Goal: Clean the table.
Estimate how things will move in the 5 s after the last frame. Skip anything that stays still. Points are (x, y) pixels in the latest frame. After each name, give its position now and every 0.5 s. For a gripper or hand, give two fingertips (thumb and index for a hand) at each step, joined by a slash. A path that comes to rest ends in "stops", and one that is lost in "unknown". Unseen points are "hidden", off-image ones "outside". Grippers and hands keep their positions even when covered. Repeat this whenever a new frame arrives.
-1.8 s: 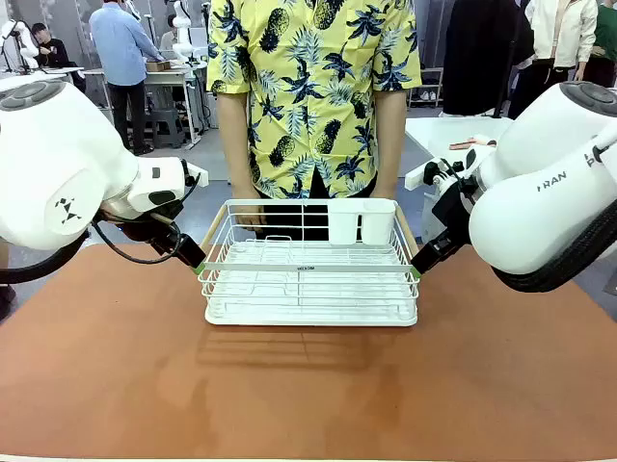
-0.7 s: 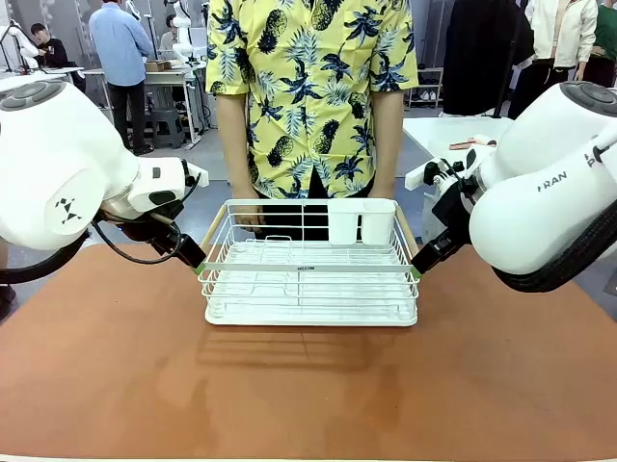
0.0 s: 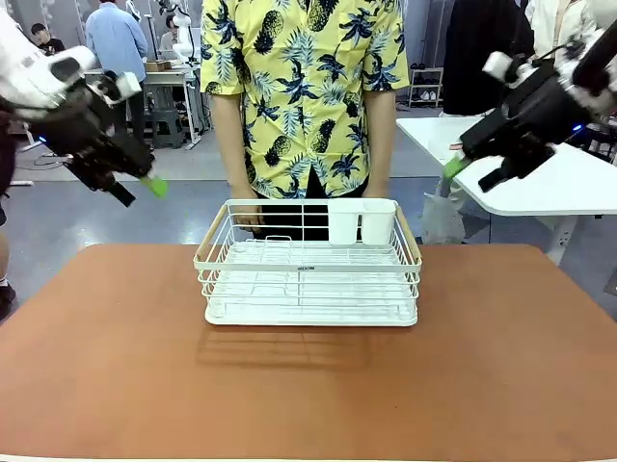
pink-handled lint roller: (474, 143) (474, 143) (474, 143) (474, 143) (474, 143) (474, 143) (474, 143) (474, 143) (474, 143) (480, 133) (450, 129)
hand on the left: (262, 222)/(257, 232) (260, 221)/(255, 230) (259, 220)/(252, 228) (257, 219)/(250, 226) (258, 220)/(252, 228) (257, 222)/(251, 231) (255, 228)/(249, 238) (277, 231)/(270, 241) (335, 218)/(326, 229) (361, 208)/(351, 220) (369, 168)/(361, 183)
hand on the right: (363, 211)/(368, 223) (362, 209)/(366, 222) (360, 207)/(365, 220) (359, 206)/(364, 219) (360, 206)/(364, 220) (357, 206)/(362, 219) (352, 197)/(357, 208) (388, 175)/(396, 185) (432, 151)/(444, 156) (464, 132)/(466, 138) (452, 122)/(454, 129)
robot's left gripper: (167, 194)/(138, 203) (68, 162)/(51, 196) outside outside outside stops
robot's right gripper: (484, 188)/(453, 172) (579, 201)/(560, 155) outside outside stops

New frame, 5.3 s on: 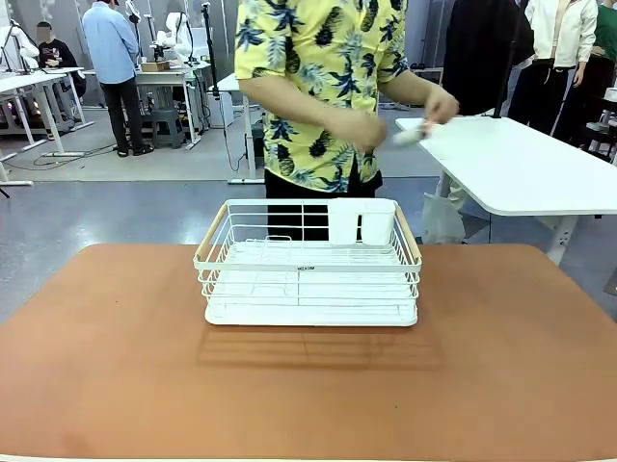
pink-handled lint roller: (417, 132) (347, 112) (386, 118) (466, 143) (486, 175) (487, 171) (482, 169) (478, 168) stops
hand on the left: (381, 129)/(375, 146) (347, 103)/(351, 115) (303, 149)/(302, 162) (271, 212)/(264, 223) (258, 215)/(254, 225) (257, 221)/(252, 231) (250, 222)/(245, 233) (243, 223)/(238, 235) (239, 223)/(234, 236) stops
hand on the right: (431, 117)/(439, 124) (358, 100)/(351, 118) (398, 108)/(383, 130) (483, 130)/(465, 151) (501, 163)/(485, 182) (501, 158)/(485, 178) (496, 156)/(480, 176) (490, 154)/(475, 175) stops
robot's right gripper: outside outside outside outside outside outside outside outside/(603, 114) (588, 170)/(564, 116) (566, 176)/(543, 122) (545, 174)/(526, 121)

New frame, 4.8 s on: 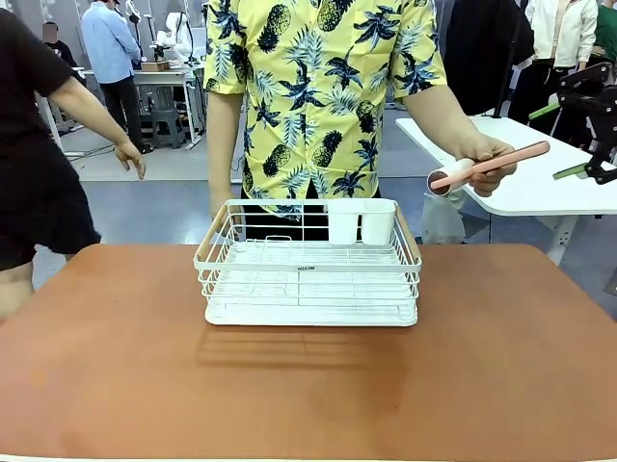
white wire dish rack: (308, 264) (308, 264) (308, 264) (308, 264) (308, 264) (308, 264) (308, 264) (308, 264) (308, 264) (306, 255) (292, 210)
hand on the left: (237, 223)/(232, 236) (237, 223)/(232, 236) (237, 223)/(232, 236) (237, 223)/(232, 236) (237, 223)/(232, 236) (237, 223)/(232, 236) (237, 223)/(232, 236) (235, 224)/(229, 237) (222, 223)/(215, 238) (216, 224)/(208, 243) (219, 186)/(205, 205)
hand on the right: (490, 156)/(474, 176) (492, 158)/(476, 179) (493, 159)/(477, 180) (494, 160)/(478, 181) (474, 177)/(463, 195) (454, 194)/(448, 209) (435, 211)/(433, 222) (398, 216)/(404, 228) (403, 220)/(410, 236) (401, 227)/(410, 247) (388, 199)/(397, 218)
robot's right gripper: (552, 174)/(532, 120) (535, 178)/(516, 126) (525, 181)/(508, 133) (515, 176)/(504, 144) (509, 170)/(505, 158) stops

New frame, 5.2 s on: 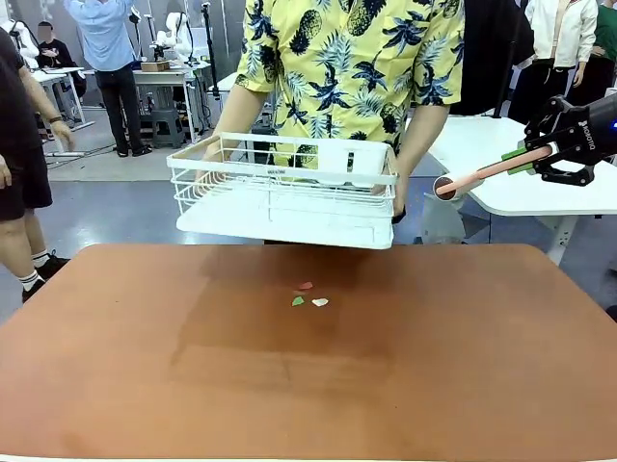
white wire dish rack: (286, 193) (301, 179) (302, 170) (290, 158) (303, 157) (311, 159) (310, 162) (310, 165) stops
pink-handled lint roller: (480, 174) (480, 174) (479, 174) (464, 177) (424, 208) (414, 230) (415, 244) (412, 254) (401, 269) (382, 285) (383, 286)
hand on the left: (220, 171)/(203, 190) (230, 162)/(218, 179) (233, 157)/(224, 173) (230, 146)/(224, 161) (245, 141)/(238, 158) (250, 141)/(244, 158) (249, 145)/(243, 161) (248, 148)/(243, 164) stops
hand on the right: (383, 188)/(392, 207) (386, 174)/(396, 192) (373, 160)/(381, 175) (356, 147)/(362, 164) (370, 147)/(375, 164) (374, 146)/(379, 162) (372, 148)/(378, 164) stops
robot's right gripper: (510, 170)/(506, 159) (510, 170)/(506, 159) (510, 170)/(506, 159) (489, 167)/(482, 158) (438, 194)/(430, 188) (439, 224)/(434, 216) (439, 241)/(436, 232) (437, 253)/(434, 244) (426, 260)/(423, 252) (407, 276)/(403, 270) (406, 276)/(402, 269)

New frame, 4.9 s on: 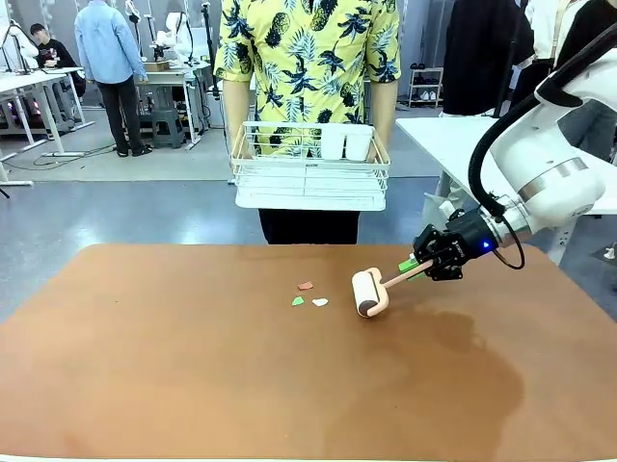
pink-handled lint roller: (384, 288) (380, 282) (371, 286) (348, 287) (326, 287) (306, 286) (298, 285) (294, 278) (346, 256) (398, 233) (445, 229)
red paper scrap: (306, 286) (306, 286) (306, 286) (306, 286) (306, 286) hidden hidden hidden hidden (403, 211) (428, 216)
robot's right gripper: (407, 277)/(402, 270) (404, 272)/(399, 265) (396, 277)/(391, 271) (373, 279)/(368, 272) (348, 280)/(343, 274) (330, 281)/(324, 274) (321, 279)/(315, 273) (319, 271)/(313, 265) (330, 245)/(325, 237) (397, 218)/(391, 211) (497, 213)/(490, 208)

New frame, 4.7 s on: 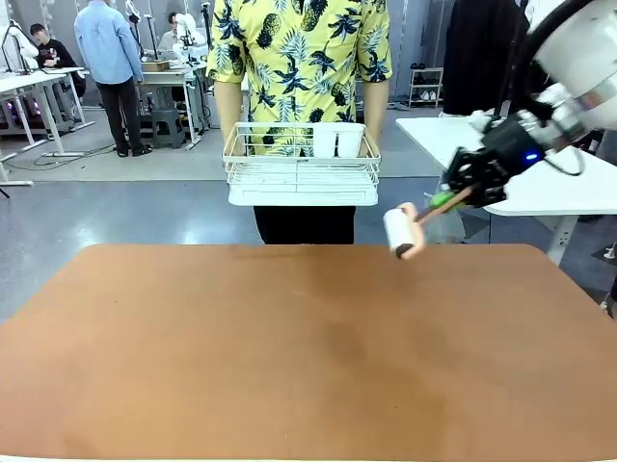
white wire dish rack: (303, 166) (303, 166) (303, 167) (301, 177) (299, 187) (302, 217) (305, 250) (304, 261) stops
pink-handled lint roller: (418, 224) (463, 233) (508, 242) (508, 241) (507, 241) (507, 241) (507, 241) (507, 241) (507, 241) (507, 241) (507, 235)
red paper scrap: (403, 211) (445, 220) (487, 229) (486, 229) (486, 229) (486, 229) (486, 229) (486, 229) (486, 229) (486, 229) (490, 224)
hand on the left: (242, 149)/(234, 165) (241, 150)/(234, 165) (240, 150)/(233, 166) (234, 160)/(226, 176) (227, 169)/(218, 186) (219, 193)/(208, 213) (209, 215)/(197, 234) (218, 222)/(208, 238) (240, 220)/(234, 232) (237, 215)/(231, 227) (230, 211)/(224, 223)
hand on the right: (362, 149)/(369, 166) (362, 150)/(369, 166) (362, 150)/(369, 167) (362, 157)/(370, 173) (361, 165)/(372, 180) (380, 187)/(393, 205) (400, 216)/(412, 235) (400, 224)/(409, 241) (391, 218)/(396, 231) (361, 209)/(366, 223) (342, 203)/(346, 217)
robot's right gripper: (438, 212)/(431, 206) (518, 217)/(510, 213) (531, 222)/(523, 219) stops

